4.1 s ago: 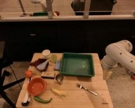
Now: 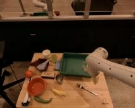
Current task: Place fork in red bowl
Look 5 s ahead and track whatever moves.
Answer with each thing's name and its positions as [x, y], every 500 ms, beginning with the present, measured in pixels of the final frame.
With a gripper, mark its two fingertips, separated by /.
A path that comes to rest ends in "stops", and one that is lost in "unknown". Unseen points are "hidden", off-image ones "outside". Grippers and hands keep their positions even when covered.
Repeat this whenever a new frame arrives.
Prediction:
robot's right gripper: [95, 83]/[84, 70] [93, 84]/[82, 71] [92, 85]/[80, 73] [89, 87]/[78, 76] [86, 89]/[74, 79] [86, 90]/[74, 80] [85, 92]/[73, 82] [85, 92]/[73, 83] [85, 93]/[74, 82] [85, 94]/[75, 82] [87, 95]/[79, 82]

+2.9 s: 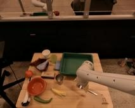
robot's right gripper: [86, 91]/[73, 82] [85, 92]/[73, 82] [85, 93]/[74, 82] [85, 94]/[75, 82] [86, 94]/[78, 81] [88, 96]/[81, 82] [88, 97]/[82, 83] [87, 98]/[83, 83] [86, 98]/[83, 83] [87, 98]/[84, 83] [87, 98]/[85, 84]

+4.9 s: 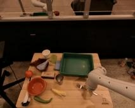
robot's right gripper: [87, 99]/[85, 84] [88, 99]/[86, 84] [88, 96]/[86, 86] [88, 95]/[87, 87] [89, 88]/[89, 87] [90, 89]/[89, 83] [92, 92]/[88, 77] [92, 91]/[88, 76] [92, 91]/[88, 76] [91, 95]/[89, 79] [89, 99]/[88, 83]

